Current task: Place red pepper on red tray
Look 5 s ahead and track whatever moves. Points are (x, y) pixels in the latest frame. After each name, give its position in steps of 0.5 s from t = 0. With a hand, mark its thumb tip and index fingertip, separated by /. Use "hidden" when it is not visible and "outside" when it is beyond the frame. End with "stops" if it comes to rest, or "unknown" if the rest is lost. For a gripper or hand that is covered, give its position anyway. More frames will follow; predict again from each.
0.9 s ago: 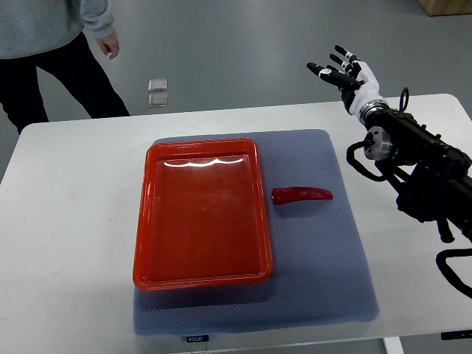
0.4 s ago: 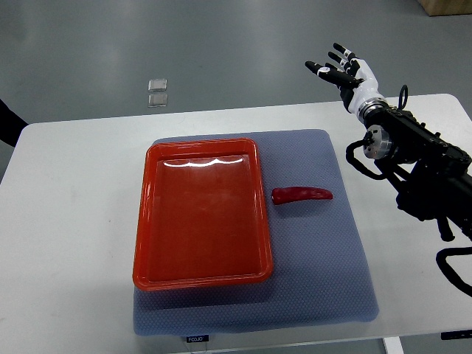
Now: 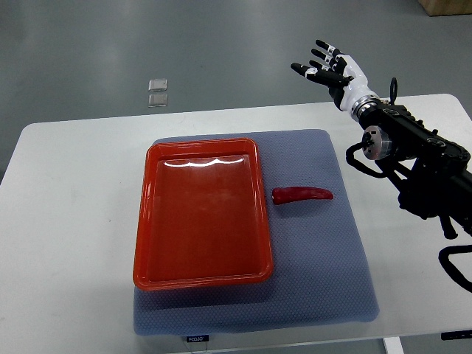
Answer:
red pepper: (301, 195) (301, 195) (301, 195) (301, 195) (301, 195) (301, 193) (290, 188) (242, 181) (203, 186) (192, 200) (198, 205)
right five-fingered robot hand: (292, 66)/(316, 41) (273, 95)/(278, 49) (282, 178)/(255, 134) (294, 197)/(262, 157) (300, 207)/(269, 173) (299, 200)/(277, 179) (290, 192)/(274, 183) (244, 186)/(226, 177) (206, 190)/(188, 183) (193, 197)/(173, 184) (198, 178)/(170, 138)

